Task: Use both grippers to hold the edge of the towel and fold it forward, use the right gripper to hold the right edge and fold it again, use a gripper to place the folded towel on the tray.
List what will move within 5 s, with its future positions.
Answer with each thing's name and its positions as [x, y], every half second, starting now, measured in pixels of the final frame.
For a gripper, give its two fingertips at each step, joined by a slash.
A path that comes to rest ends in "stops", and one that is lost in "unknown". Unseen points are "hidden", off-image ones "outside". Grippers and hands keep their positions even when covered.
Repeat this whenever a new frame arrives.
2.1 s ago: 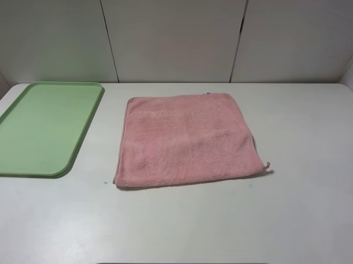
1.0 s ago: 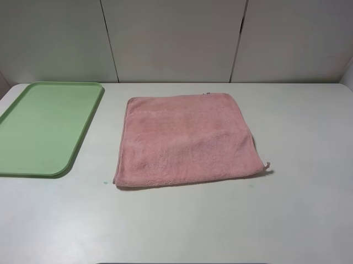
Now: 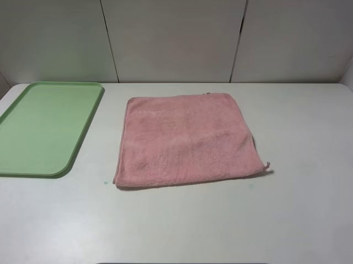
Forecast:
left gripper: outside [40, 146]/[23, 90] [80, 173]/[78, 124] [106, 191]/[110, 146] [118, 198]/[123, 156] [119, 196]/[125, 155] [121, 194]/[126, 153] [123, 197]/[128, 157] [125, 202]/[130, 164] [126, 199]/[130, 171] [125, 185]/[127, 179]
right gripper: outside [277, 116]/[298, 88] [245, 146]/[261, 111] [235, 168]/[243, 130] [238, 181]/[238, 144] [241, 190]/[239, 153] [242, 196]/[239, 159] [242, 197]/[239, 161] [241, 197]/[238, 161] [240, 192]/[238, 165] [239, 179]/[238, 174]

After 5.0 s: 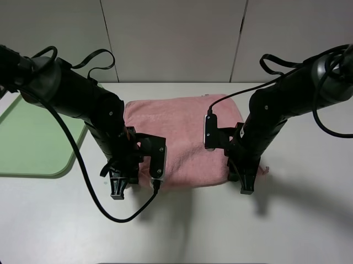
pink towel: [186, 143] [186, 145] [186, 148] [186, 151] [186, 156] [187, 160] [187, 160] [185, 159] [183, 157] [183, 155] [183, 154]
left gripper: [125, 185]/[127, 179] [124, 184]/[126, 180] [119, 189]/[121, 184] [112, 190]/[113, 185] [99, 190]/[100, 185] [93, 190]/[95, 185] [101, 176]/[103, 171] [109, 159]/[111, 154] [112, 149]/[113, 144] [115, 145]/[116, 141] [118, 143]/[119, 137]
right gripper: [239, 179]/[238, 174] [239, 176]/[238, 172] [243, 180]/[242, 175] [247, 177]/[246, 172] [254, 178]/[253, 173] [263, 177]/[262, 171] [259, 161]/[258, 156] [253, 154]/[252, 149] [244, 152]/[243, 147] [240, 145]/[240, 140] [236, 139]/[236, 133]

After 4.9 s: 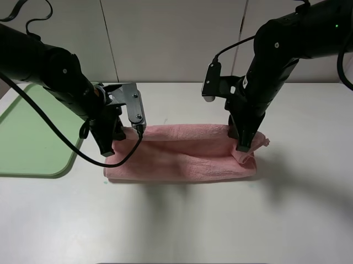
left gripper: [117, 142]/[119, 138] [123, 146]/[118, 129] [128, 146]/[119, 124] [133, 143]/[121, 122] [131, 123]/[117, 103] [119, 101]/[100, 83] [100, 73]/[74, 62] [44, 87]/[8, 84] outside outside outside
right gripper: [237, 139]/[237, 135] [233, 141]/[234, 124] [230, 141]/[233, 116] [228, 139]/[235, 111] [236, 124]/[245, 94] [248, 103]/[261, 73] [256, 99]/[269, 69] [251, 95]/[269, 68] [248, 124]/[274, 100] [245, 123]/[276, 101] [241, 121]/[278, 103]

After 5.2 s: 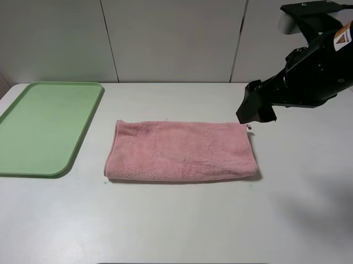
pink towel: [181, 151] [181, 151] [181, 151] [182, 151] [183, 151] [185, 151] [201, 151] [222, 152] [246, 152] [260, 156] [256, 162]
right gripper: [239, 121]/[279, 103] [234, 129]/[280, 123] [232, 149]/[272, 145] [233, 152]/[267, 149] [234, 156]/[262, 153] [237, 158]/[253, 156] [253, 151]/[258, 150] [273, 142]/[278, 141] [298, 135]/[303, 134] [310, 135]/[315, 134] [299, 141]/[304, 140]

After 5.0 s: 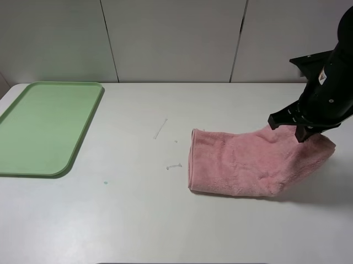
pink towel: [256, 162] [244, 162] [231, 164] [222, 166] stops
right gripper: [299, 141]/[304, 140] [272, 142]/[277, 140] [236, 153]/[241, 152] [221, 153]/[226, 152] [196, 143]/[220, 146] [175, 137]/[220, 143] [196, 151]/[239, 144] [249, 178]/[286, 151] [305, 211]/[345, 172] outside outside

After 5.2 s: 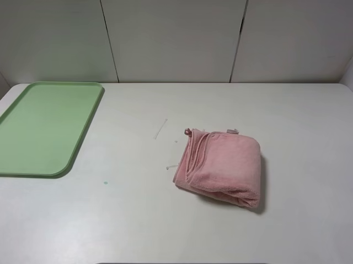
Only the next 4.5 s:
left gripper: outside outside outside outside outside [52, 106]/[0, 104] [119, 122]/[72, 119] [183, 141]/[140, 134] [211, 156]/[171, 147] [218, 162]/[181, 153]

